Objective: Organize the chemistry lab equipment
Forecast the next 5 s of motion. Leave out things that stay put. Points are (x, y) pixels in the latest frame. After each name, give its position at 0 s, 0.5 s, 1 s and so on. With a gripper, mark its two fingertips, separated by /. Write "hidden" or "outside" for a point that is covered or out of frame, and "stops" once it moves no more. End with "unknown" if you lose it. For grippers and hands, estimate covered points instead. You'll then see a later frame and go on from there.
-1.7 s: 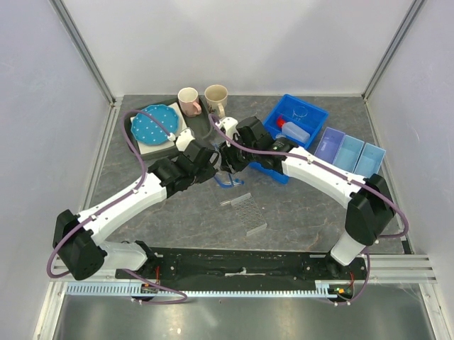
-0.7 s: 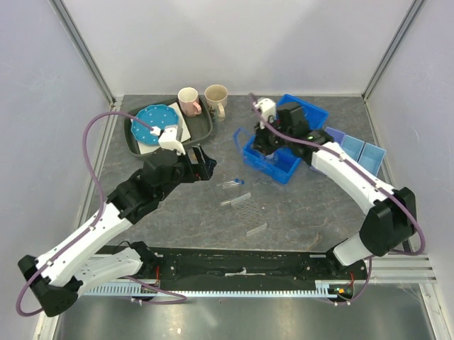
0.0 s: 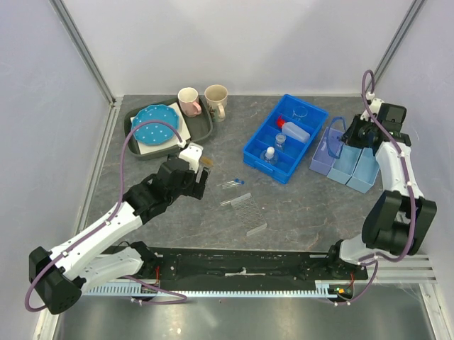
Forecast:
blue-framed safety glasses: (336, 137) (331, 145) (329, 148) stops
robot's left gripper: (183, 173)/(204, 182) (183, 173)/(204, 182) (183, 172)/(204, 182) (184, 172)/(205, 182) (184, 169)/(204, 174) (201, 180)/(218, 179) (208, 165)/(227, 161) (211, 164)/(225, 160) (214, 167)/(223, 164) (215, 170)/(221, 168) (218, 168)/(220, 168)
robot's right gripper: (341, 139)/(341, 139) (336, 149)/(336, 149) (334, 146)/(338, 148) (333, 133)/(346, 135) (319, 142)/(336, 136) (309, 156)/(323, 150) (308, 160)/(322, 154) stops

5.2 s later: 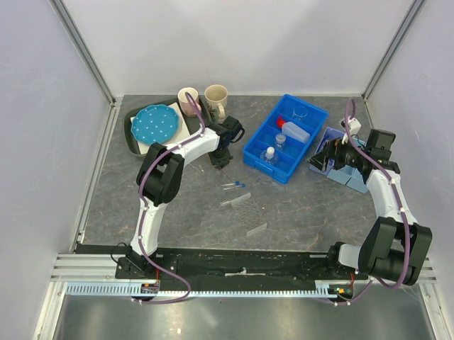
test tube brush with tan bristles: (221, 166) (224, 161) (227, 155) (231, 154) (236, 149) (239, 150) (298, 136) (341, 152) (347, 161) stops
robot's left gripper: (219, 168)/(220, 168) (223, 165)/(223, 165) (229, 153)/(229, 153) (234, 167)/(234, 167) (242, 160)/(242, 160) (244, 159)/(244, 159) (205, 134)/(222, 136) (182, 156)/(203, 164) (176, 155)/(198, 162) (175, 155)/(198, 163) (182, 161)/(203, 167)
robot's right gripper: (308, 160)/(322, 154) (308, 159)/(322, 154) (306, 161)/(319, 154) (287, 165)/(295, 152) (244, 185)/(250, 172) (239, 173)/(239, 173) (294, 155)/(294, 155) (337, 173)/(337, 173) (342, 177)/(342, 177) (343, 171)/(351, 175) (339, 155)/(353, 152)

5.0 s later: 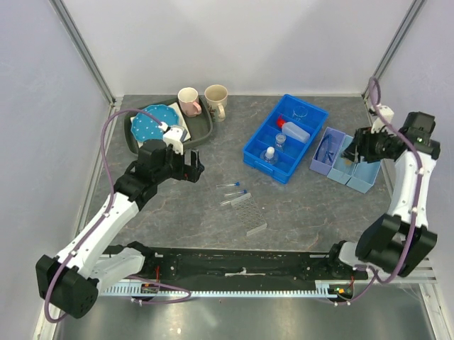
robot's left gripper: (181, 160)/(203, 167) (196, 184)/(209, 178) (201, 180)/(210, 175) (201, 181)/(209, 178) (204, 181)/(207, 179) (200, 181)/(201, 181) (203, 176)/(203, 175) (220, 186)/(221, 186) (227, 193)/(227, 193) (229, 198)/(229, 198) (229, 199)/(230, 199)
robot's right gripper: (341, 154)/(355, 152) (312, 165)/(324, 157) (308, 167)/(319, 159) (306, 169)/(317, 162) (306, 170)/(317, 162) (306, 170)/(316, 162) (282, 184)/(286, 167) (238, 210)/(222, 187) (228, 225)/(209, 211) (221, 213)/(213, 208) (218, 212)/(218, 212)

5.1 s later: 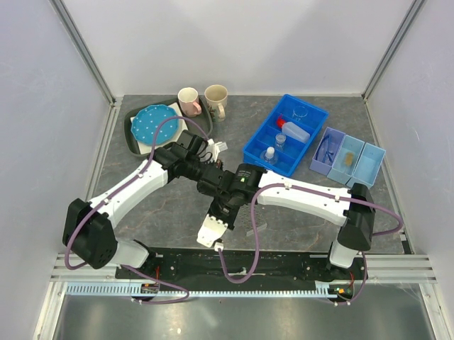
robot's left gripper: (230, 200)/(231, 200) (224, 201)/(235, 200) (224, 196)/(234, 196) (195, 171)/(212, 172) (170, 177)/(191, 179) (173, 183)/(193, 186) (174, 181)/(194, 184) (175, 181)/(195, 185) (179, 187)/(200, 190) (184, 190)/(203, 192) (187, 190)/(206, 190)
robot's right gripper: (219, 214)/(218, 213) (219, 217)/(218, 216) (220, 223)/(219, 222) (230, 224)/(229, 223) (296, 141)/(296, 140) (365, 133)/(366, 133) (374, 144)/(375, 144) (376, 146)/(378, 146) (372, 149)/(379, 150) (376, 136)/(389, 136) (338, 131)/(352, 127)

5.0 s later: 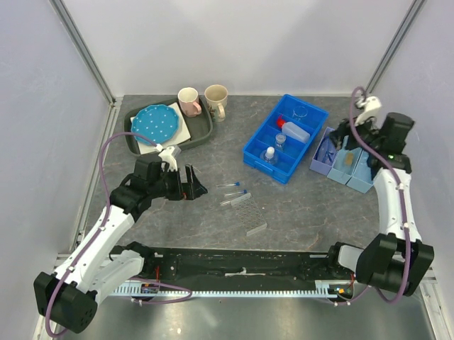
blue-capped test tube: (228, 185) (228, 185) (228, 185) (228, 185) (228, 185) (228, 184) hidden (235, 181) (236, 181) (238, 181) (242, 183)
robot's left gripper: (187, 190)/(206, 190) (193, 197)/(210, 195) (206, 181)/(223, 186) (210, 180)/(218, 188) (218, 181)/(224, 188) (222, 183)/(224, 186) (219, 182)/(220, 183) (224, 181)/(226, 182) (238, 186)/(239, 186) (239, 185)/(240, 186) (234, 184)/(241, 190)
robot's right gripper: (328, 134)/(341, 129) (298, 159)/(309, 149) (293, 172)/(302, 159) (292, 176)/(301, 163) (292, 178)/(301, 164) (292, 178)/(301, 165) (292, 180)/(300, 166) (272, 183)/(274, 167) (242, 184)/(247, 175) (237, 178)/(241, 175) (236, 176)/(237, 175)

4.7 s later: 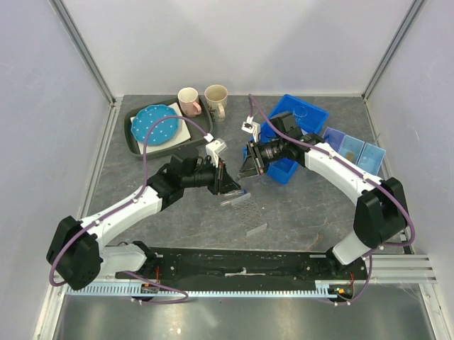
blue-capped test tube: (239, 181) (244, 185) (246, 190) (249, 192) (250, 193) stops
robot's left gripper: (239, 186)/(240, 186) (219, 180)/(233, 190) (181, 176)/(203, 186) (178, 178)/(200, 188) (178, 178)/(200, 188) (179, 178)/(201, 188) (182, 178)/(203, 189) (202, 192)/(214, 204) (218, 192)/(222, 195) (223, 190)/(227, 194) (228, 190)/(232, 195)
robot's right gripper: (237, 177)/(237, 177) (240, 176)/(241, 175) (245, 184)/(246, 182) (249, 190)/(249, 188) (248, 190)/(249, 189) (247, 192)/(248, 190) (248, 197)/(250, 191) (253, 189)/(258, 168) (273, 182)/(278, 163) (274, 184)/(278, 166) (274, 185)/(278, 168)

